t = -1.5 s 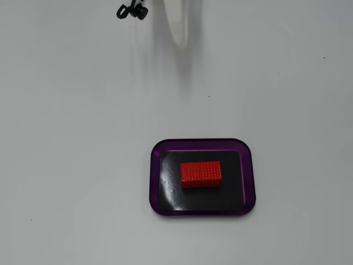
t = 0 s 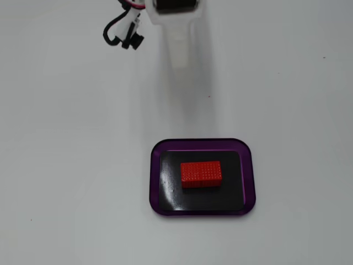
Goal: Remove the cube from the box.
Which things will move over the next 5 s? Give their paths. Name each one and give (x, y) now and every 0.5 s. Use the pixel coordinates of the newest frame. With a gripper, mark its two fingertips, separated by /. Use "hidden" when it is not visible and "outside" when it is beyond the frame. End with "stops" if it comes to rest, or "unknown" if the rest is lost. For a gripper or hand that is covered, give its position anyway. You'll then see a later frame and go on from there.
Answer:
red block: (201, 174) (201, 174) (201, 174) (201, 175) (203, 175) (205, 176) (202, 169) (201, 169) (199, 163) (196, 165) (195, 167)
white robot gripper: (184, 83)/(183, 78) (185, 124)/(184, 107) (187, 164)/(185, 135) (189, 198)/(187, 159) (199, 201)/(196, 162) (225, 197)/(218, 163) (224, 172)/(222, 159) (233, 192)/(221, 155) (235, 178)/(212, 145) (220, 177)/(196, 143) (185, 180)/(165, 146)

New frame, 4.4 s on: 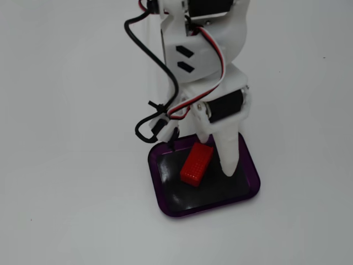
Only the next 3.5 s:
red block: (197, 164) (195, 167) (194, 169) (194, 172) (195, 177) (195, 180) (184, 191) (181, 190)
white robot gripper: (229, 176)/(204, 142) (182, 180)/(163, 146) (196, 182)/(174, 149) (209, 184)/(185, 151) (216, 190)/(189, 157) (214, 195)/(187, 161) (200, 179)/(190, 167) (211, 176)/(189, 158)

